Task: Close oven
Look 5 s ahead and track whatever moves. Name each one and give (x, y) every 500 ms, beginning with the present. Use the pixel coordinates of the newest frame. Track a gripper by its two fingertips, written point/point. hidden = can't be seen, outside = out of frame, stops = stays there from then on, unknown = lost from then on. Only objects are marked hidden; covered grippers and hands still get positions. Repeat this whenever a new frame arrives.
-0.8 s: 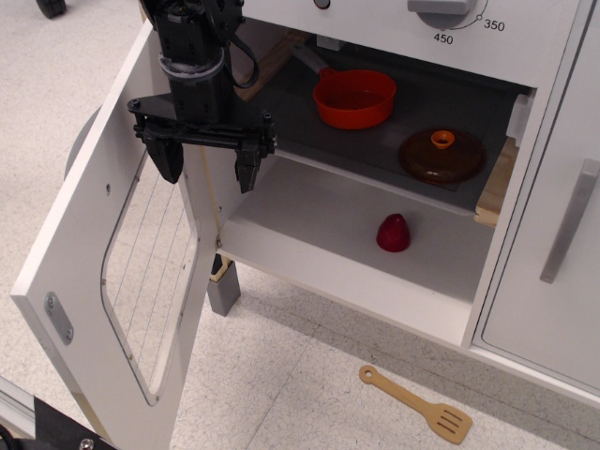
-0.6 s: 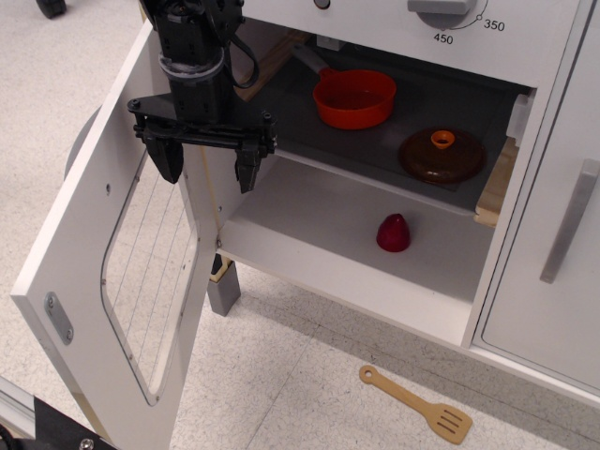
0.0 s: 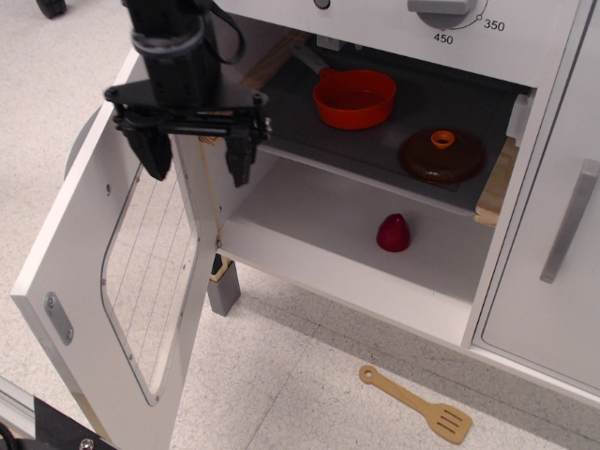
white oven door with window: (127, 258) (127, 258) (127, 258) (161, 250) (217, 236) (277, 220) (304, 208) (311, 204) (311, 204) (315, 201) (324, 190)
black robot gripper: (159, 179)/(240, 186) (82, 147)/(169, 155) (50, 189)/(136, 194) (94, 206)/(178, 203) (190, 206)/(271, 191) (288, 198)/(361, 168) (347, 172)/(419, 136) (309, 161)/(401, 133) (261, 223)/(350, 221) (282, 245)/(361, 255) (334, 223)/(407, 233)

